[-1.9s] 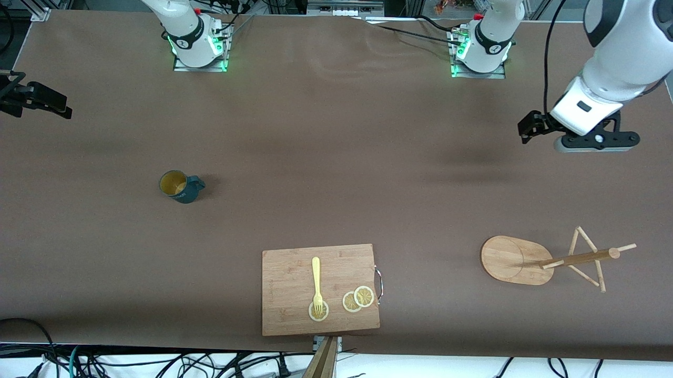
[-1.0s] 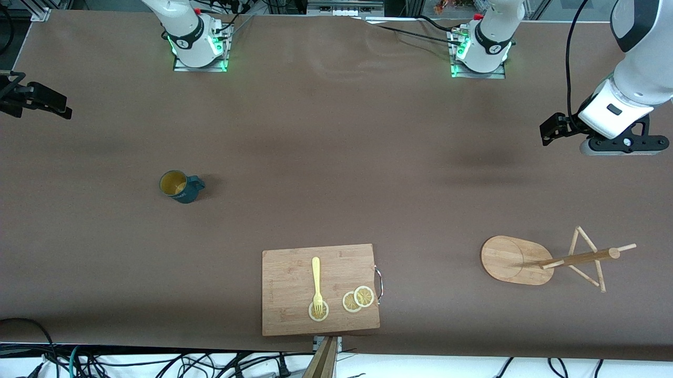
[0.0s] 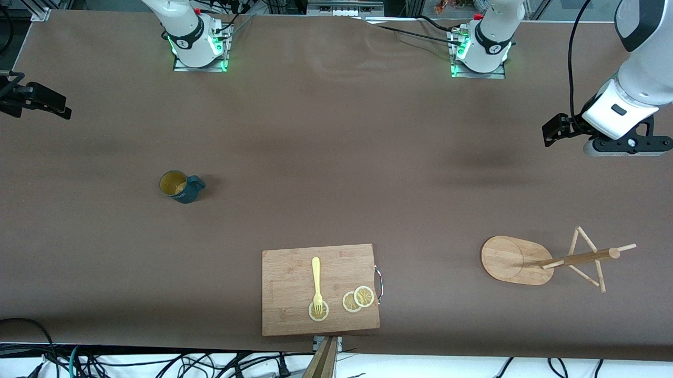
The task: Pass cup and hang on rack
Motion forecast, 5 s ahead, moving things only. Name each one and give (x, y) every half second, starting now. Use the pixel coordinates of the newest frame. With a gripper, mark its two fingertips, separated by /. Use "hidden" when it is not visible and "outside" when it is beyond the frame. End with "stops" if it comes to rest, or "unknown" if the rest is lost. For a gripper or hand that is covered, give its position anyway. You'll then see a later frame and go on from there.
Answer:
robot's right gripper: (22, 113)/(67, 115) (22, 113)/(67, 115) (22, 113)/(67, 115) (22, 113)/(67, 115) (26, 122)/(70, 125) (40, 144)/(80, 147) (81, 169)/(116, 171) (114, 173)/(144, 174) (127, 180)/(156, 180) (141, 187)/(169, 187) (158, 188)/(169, 188)

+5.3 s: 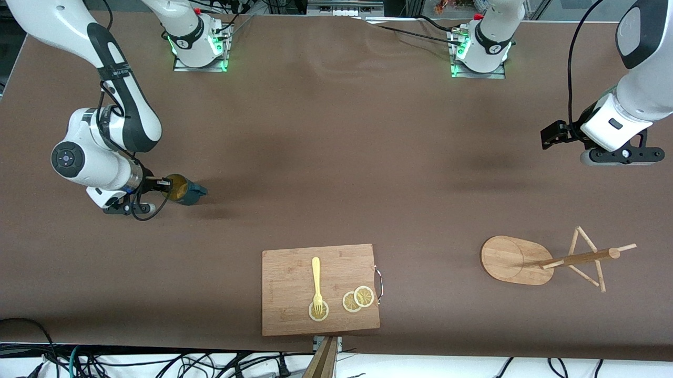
teal mug with yellow interior: (185, 190) (251, 195) (316, 200) (344, 194) (361, 185) (375, 176) stops
robot's left gripper: (544, 145)/(583, 145) (545, 145)/(583, 145) (553, 147)/(591, 147) (547, 130)/(583, 132) (542, 136)/(570, 147) (533, 148)/(550, 168) (488, 149)/(493, 177) (449, 150)/(447, 177) (412, 153)/(409, 180) (398, 163)/(395, 190) (385, 162)/(383, 184)
robot's right gripper: (165, 189)/(166, 189) (203, 201)/(204, 201) (296, 198)/(297, 198) (342, 186)/(343, 186) (355, 175)/(357, 175) (360, 170)/(367, 171) (341, 171)/(370, 175) (280, 191)/(315, 190) (209, 202)/(247, 196) (146, 204)/(185, 196) (86, 191)/(127, 188)

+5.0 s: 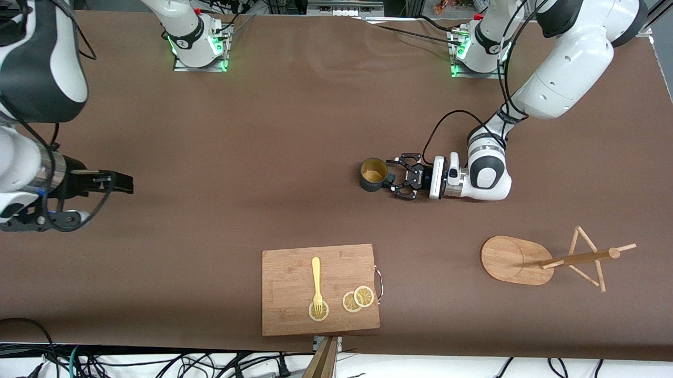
teal mug with yellow interior: (374, 174) (379, 175) (441, 168) (505, 161) (546, 178) (567, 207) (580, 220) (580, 230) (572, 234) stops
robot's left gripper: (386, 162)/(383, 184) (389, 174)/(389, 180) (431, 167)/(431, 174) (517, 151)/(515, 156) (572, 168)/(567, 169) (584, 200)/(578, 199) (598, 213)/(592, 211) (599, 222)/(593, 219) (607, 221)/(591, 220) (638, 195)/(626, 199) (634, 147)/(659, 161)
robot's right gripper: (89, 191)/(129, 189) (54, 161)/(97, 162) (28, 133)/(72, 138) (33, 116)/(77, 121) stops

